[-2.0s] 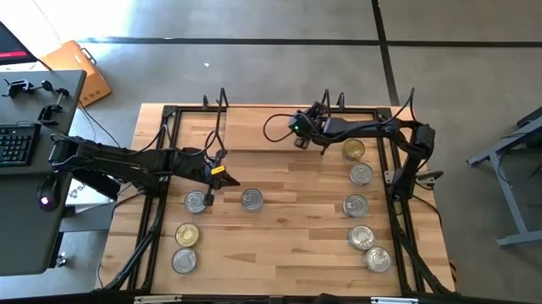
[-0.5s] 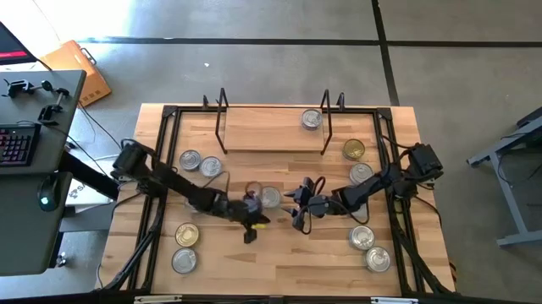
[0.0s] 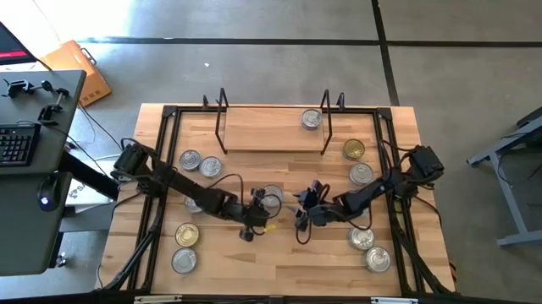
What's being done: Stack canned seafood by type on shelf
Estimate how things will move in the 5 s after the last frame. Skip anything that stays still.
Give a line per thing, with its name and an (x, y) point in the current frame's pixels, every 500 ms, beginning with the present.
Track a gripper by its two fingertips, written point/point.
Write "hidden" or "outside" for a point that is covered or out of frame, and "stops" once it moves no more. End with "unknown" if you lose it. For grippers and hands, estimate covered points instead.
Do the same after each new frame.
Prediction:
silver can with blue label: (272, 196) (272, 196) (272, 196) (273, 198) (274, 200) (276, 201) (275, 200) (275, 192) (277, 164) (276, 123) (277, 122)
robot's left gripper: (269, 213)/(269, 215) (275, 208)/(274, 211) (264, 196)/(261, 206) (273, 207)/(273, 208) (273, 211)/(272, 211) (274, 210)/(274, 210) (277, 207)/(277, 207) (271, 198)/(271, 198) (250, 191)/(250, 191) (236, 188)/(236, 188) (235, 199)/(235, 199)
robot's right gripper: (288, 206)/(293, 196) (288, 208)/(293, 197) (288, 208)/(293, 197) (288, 211)/(292, 200) (294, 224)/(296, 211) (285, 219)/(284, 207) (280, 209)/(278, 199) (279, 204)/(279, 199) (278, 168)/(279, 162) (276, 129)/(278, 124) (275, 131)/(277, 124)

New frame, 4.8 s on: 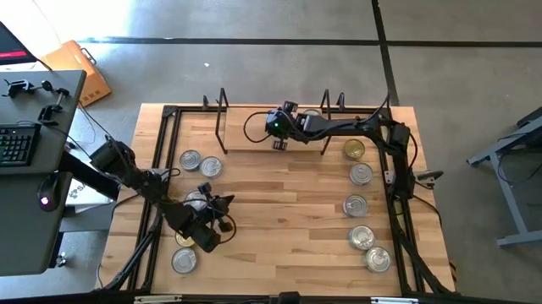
robot's left gripper: (234, 196)/(234, 196) (236, 201)/(236, 201) (236, 202)/(236, 202) (236, 202)/(236, 202) (237, 202)/(237, 202) (237, 202)/(237, 202) (237, 202)/(237, 202) (237, 202)/(237, 202) (238, 206)/(238, 206) (233, 199)/(233, 199) (216, 178)/(216, 178)
robot's right gripper: (276, 129)/(277, 123) (274, 141)/(277, 129) (276, 131)/(280, 123) (274, 127)/(278, 119) (290, 113)/(293, 110) (293, 118)/(294, 117) (284, 134)/(284, 132) (265, 141)/(265, 140) (263, 188)/(263, 188) (298, 197)/(298, 197) (291, 202)/(291, 202)

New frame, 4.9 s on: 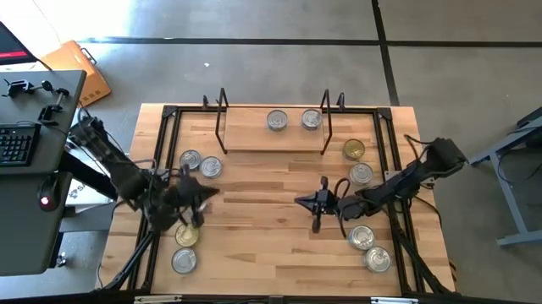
silver pull-tab can: (191, 160) hidden hidden hidden hidden (195, 175) (212, 175) (225, 175) hidden hidden hidden
robot's left gripper: (220, 188)/(220, 188) (200, 169)/(200, 170) (194, 165)/(201, 172) (191, 164)/(195, 171) (187, 166)/(190, 172) (192, 179)/(193, 179) (211, 185)/(211, 185) (255, 174)/(255, 174) (254, 138)/(254, 138) (246, 131)/(246, 131) (244, 129)/(244, 129)
robot's right gripper: (295, 200)/(295, 200) (281, 214)/(281, 214) (278, 221)/(278, 221) stops

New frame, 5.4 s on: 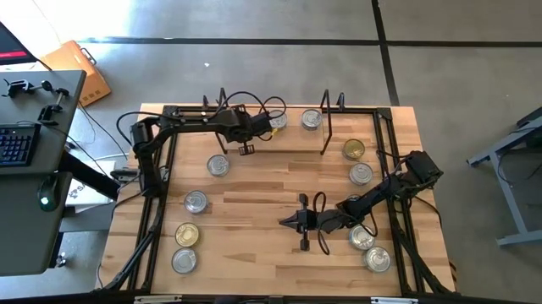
robot's left gripper: (244, 126)/(244, 130) (260, 147)/(261, 151) (281, 198)/(281, 202) (276, 172)/(276, 176) (269, 151)/(269, 154) (266, 152)/(267, 155) (264, 185)/(265, 188) (245, 204)/(246, 205) (241, 213)/(242, 214) (235, 218)/(235, 218) (235, 216)/(235, 216)
robot's right gripper: (280, 223)/(280, 223) (291, 211)/(291, 211) (312, 202)/(312, 202) (298, 173)/(298, 173) (298, 153)/(299, 152) (300, 149)/(302, 145) (297, 168)/(298, 164) (296, 191)/(297, 186) (295, 198)/(295, 193) (283, 214)/(283, 206) (276, 234)/(275, 223)

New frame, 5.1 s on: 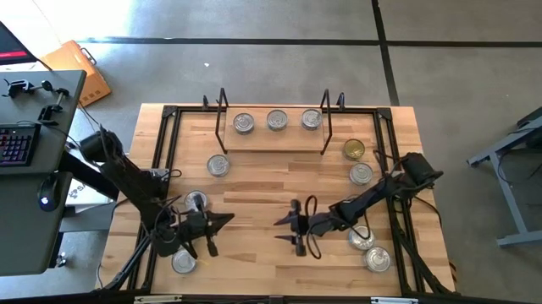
robot's left gripper: (234, 216)/(234, 216) (234, 216)/(234, 216) (238, 212)/(238, 212) (258, 165)/(258, 165) (250, 118)/(250, 118) (247, 122)/(247, 122) (246, 118)/(246, 118) (255, 119)/(255, 119) (275, 198)/(275, 198) (279, 224)/(279, 224) (257, 226)/(257, 226)
robot's right gripper: (275, 236)/(275, 225) (277, 235)/(277, 224) (275, 233)/(275, 222) (275, 232)/(275, 221) (274, 227)/(275, 216) (275, 227)/(276, 217) (275, 227)/(276, 217) (282, 224)/(283, 213) (308, 221)/(311, 210) (302, 215)/(306, 204) (302, 227)/(304, 217)

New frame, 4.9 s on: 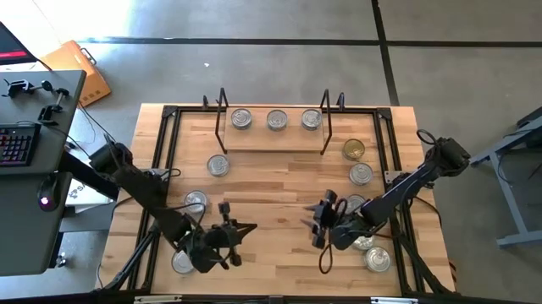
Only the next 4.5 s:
robot's left gripper: (258, 224)/(258, 224) (250, 236)/(250, 236) (192, 235)/(192, 235) (191, 231)/(191, 231) (198, 226)/(198, 226) (198, 218)/(198, 218) (207, 203)/(207, 203) (220, 186)/(224, 191) (223, 179)/(230, 188) (220, 176)/(226, 183)
robot's right gripper: (301, 219)/(304, 209) (297, 242)/(297, 231) (291, 234)/(292, 223) (290, 242)/(290, 231) (300, 243)/(300, 231) (293, 231)/(295, 220) stops

